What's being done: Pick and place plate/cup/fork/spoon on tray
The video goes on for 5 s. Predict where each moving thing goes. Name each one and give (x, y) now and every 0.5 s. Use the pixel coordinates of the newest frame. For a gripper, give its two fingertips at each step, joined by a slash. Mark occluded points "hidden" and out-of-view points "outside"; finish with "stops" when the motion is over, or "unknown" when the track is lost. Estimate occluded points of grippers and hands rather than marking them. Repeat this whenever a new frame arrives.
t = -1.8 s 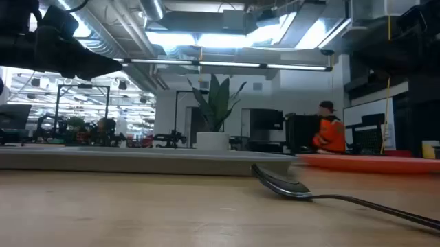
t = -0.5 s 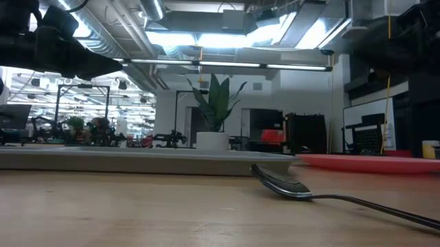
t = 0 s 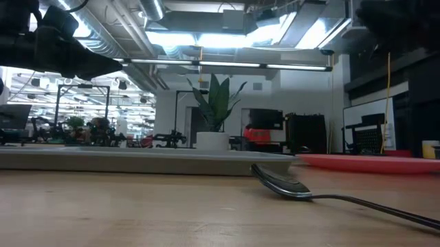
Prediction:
robot's left gripper: (121, 67)/(119, 65) (121, 67)/(119, 65) (121, 67)/(119, 65) (121, 67)/(118, 65) (121, 67)/(118, 65) (121, 67)/(118, 65) (121, 67)/(118, 65) (121, 67)/(118, 65) (121, 67)/(118, 65) (121, 58)/(117, 51) (120, 22)/(115, 9)
robot's right gripper: outside/(355, 7) outside/(383, 2) (341, 26)/(346, 24) (323, 61)/(327, 59) (303, 72)/(306, 75) (295, 71)/(298, 74) (288, 94)/(291, 96) (316, 85)/(318, 87) (331, 51)/(332, 56) (333, 47)/(332, 53) (334, 46)/(333, 51)

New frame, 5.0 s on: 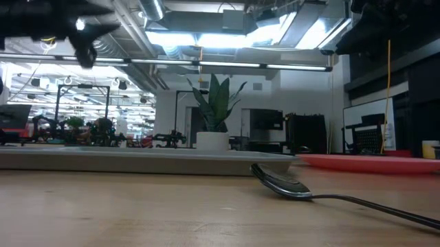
robot's left gripper: (120, 22)/(115, 9) (94, 75)/(95, 63) outside/(8, 94) outside outside outside outside outside outside outside outside
robot's right gripper: (334, 46)/(333, 51) (336, 49)/(335, 55) (345, 63)/(344, 68) (345, 65)/(345, 70) (352, 72)/(352, 77) (356, 76)/(356, 80) (355, 76)/(355, 80) (355, 76)/(355, 79) (356, 76)/(355, 80) (359, 80)/(359, 83) (360, 80)/(359, 83)

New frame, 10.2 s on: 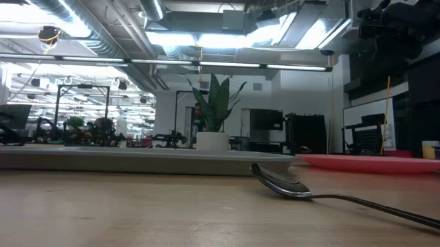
small pink utensil: hidden hidden hidden hidden hidden hidden (208, 118) (232, 145) (237, 152) hidden hidden
robot's left gripper: outside outside outside outside outside (131, 86)/(137, 86) (209, 121)/(213, 120) (230, 155)/(234, 154) (236, 158)/(240, 157) (234, 159)/(243, 157) (245, 138)/(254, 135)

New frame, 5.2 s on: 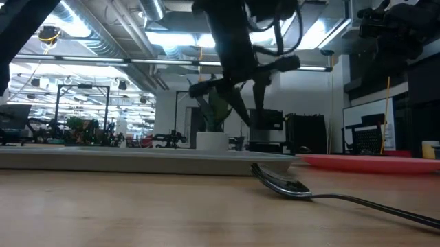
metal spoon: (349, 198) (349, 198) (349, 198) (349, 198) (334, 200) (296, 207) (60, 181) (66, 178) stops
robot's left gripper: (249, 126)/(258, 124) (268, 121)/(278, 118) (367, 75)/(388, 59) outside (386, 194)/(424, 183) (296, 225)/(328, 222) (138, 202)/(151, 205) (118, 89)/(126, 86) (51, 114)/(47, 118) (42, 76)/(30, 75) (92, 81)/(96, 73)
robot's right gripper: (359, 81)/(359, 84) (358, 80)/(358, 84) (361, 82)/(360, 85) (372, 84)/(370, 88) (372, 84)/(370, 88) (371, 84)/(370, 88) (371, 84)/(370, 88) (371, 84)/(370, 88) (371, 84)/(370, 88) (368, 82)/(368, 87) (359, 82)/(359, 86)

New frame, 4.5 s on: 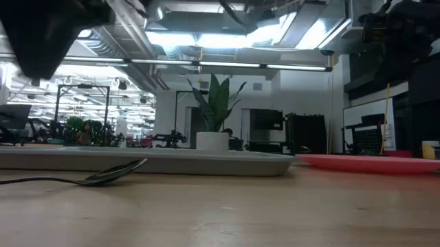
metal spoon: (66, 178) (66, 178) (67, 175) (70, 164) (74, 153) (80, 142) (96, 129) (86, 131) (58, 145) (59, 148) (61, 149)
robot's left gripper: (42, 76)/(30, 75) (92, 81)/(96, 73) (8, 176)/(8, 174) (26, 190)/(23, 190) (12, 201)/(12, 202) (65, 132)/(65, 132) (95, 110)/(95, 110) (90, 139)/(90, 139) (67, 149)/(68, 149) (63, 152)/(67, 152) (88, 132)/(93, 132)
robot's right gripper: (368, 82)/(368, 87) (359, 82)/(359, 86) (359, 86)/(358, 90) (358, 89)/(358, 93) (358, 90)/(358, 93) (358, 90)/(357, 93) (358, 90)/(357, 93) (361, 92)/(361, 95) stops

